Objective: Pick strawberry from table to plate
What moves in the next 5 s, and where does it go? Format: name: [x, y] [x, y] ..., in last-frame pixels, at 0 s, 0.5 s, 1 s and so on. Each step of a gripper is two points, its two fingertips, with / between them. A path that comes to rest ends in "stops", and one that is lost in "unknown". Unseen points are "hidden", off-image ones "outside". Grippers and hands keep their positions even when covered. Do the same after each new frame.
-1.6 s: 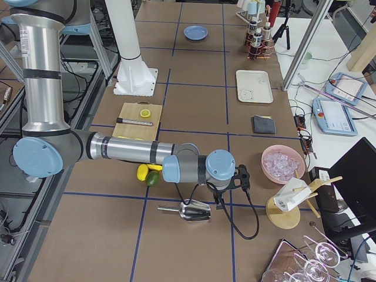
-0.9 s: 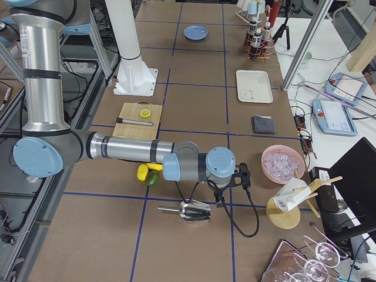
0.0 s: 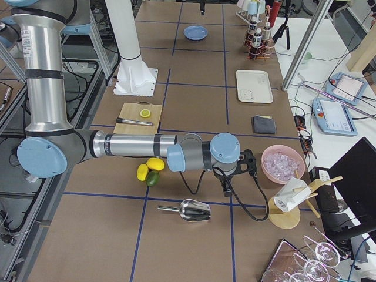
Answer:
blue plate: [196, 32] [196, 32] [196, 32] [196, 32] [196, 32] [196, 32] [196, 32] [202, 36] [211, 41] [213, 50] [203, 67]
robot's left gripper: [202, 13]/[201, 16] [199, 20]/[198, 24] [197, 25]/[196, 29] [196, 28]/[196, 30] [196, 29]/[196, 30] [196, 29]/[195, 30] [195, 28]/[195, 29] [202, 23]/[202, 23] [212, 25]/[212, 25] [208, 46]/[209, 46] [196, 64]/[197, 65]

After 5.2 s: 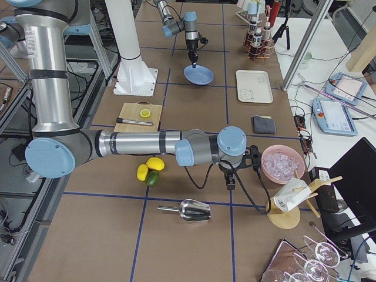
blue plate: [199, 75] [197, 79] [196, 82] stops
red strawberry: hidden hidden hidden [194, 162] [194, 162] [194, 162] [194, 162] [194, 162] [194, 162] [196, 158] [198, 152]
robot's left gripper: [192, 69]/[192, 69] [190, 73]/[190, 73] [189, 69]/[193, 71] [202, 56]/[206, 59] [212, 40]/[215, 44] [217, 27]/[219, 32] [218, 21]/[218, 26] stops
robot's right gripper: [226, 163]/[229, 184] [226, 163]/[228, 184] [225, 163]/[228, 184] [226, 160]/[227, 180] [224, 149]/[224, 168] [214, 145]/[214, 162] [203, 147]/[202, 162] [197, 149]/[197, 163] [196, 154]/[196, 168] [196, 157]/[196, 166] [196, 157]/[196, 162]

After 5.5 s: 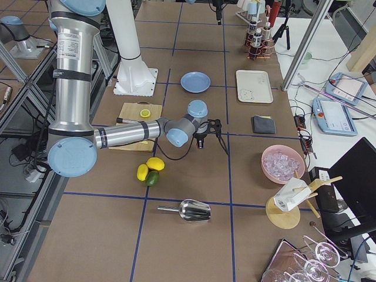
red strawberry: [200, 145] [207, 116] [201, 98] [196, 82] [196, 82] [196, 82] [196, 82] [196, 82] [196, 82] hidden hidden
robot's left gripper: [219, 20]/[218, 26] [222, 15]/[220, 21] [225, 10]/[222, 17] [225, 10]/[222, 17] [225, 10]/[222, 17] [225, 11]/[222, 18] [225, 11]/[223, 18] [226, 10]/[223, 17] [226, 8]/[224, 14] [226, 1]/[224, 7] outside/[220, 1]
robot's right gripper: [201, 142]/[201, 147] [208, 112]/[208, 117] [201, 87]/[200, 91] [197, 81]/[196, 84] [196, 81]/[196, 84] [197, 81]/[196, 84] [197, 81]/[196, 84] [197, 79]/[196, 86] [203, 74]/[200, 83] [213, 83]/[213, 94] [220, 113]/[224, 126]

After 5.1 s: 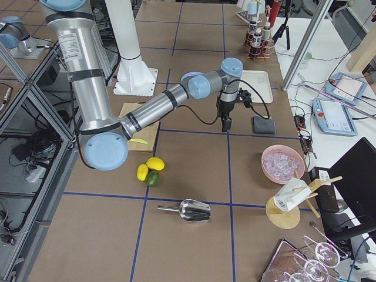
robot's left gripper: outside/[219, 1] outside/[214, 1] outside/[213, 1] stops
robot's right gripper: [219, 118]/[223, 132] [209, 155]/[214, 173] [208, 170]/[213, 190] [206, 174]/[211, 194] [205, 175]/[209, 196] [206, 177]/[211, 198] [208, 181]/[213, 202] stops

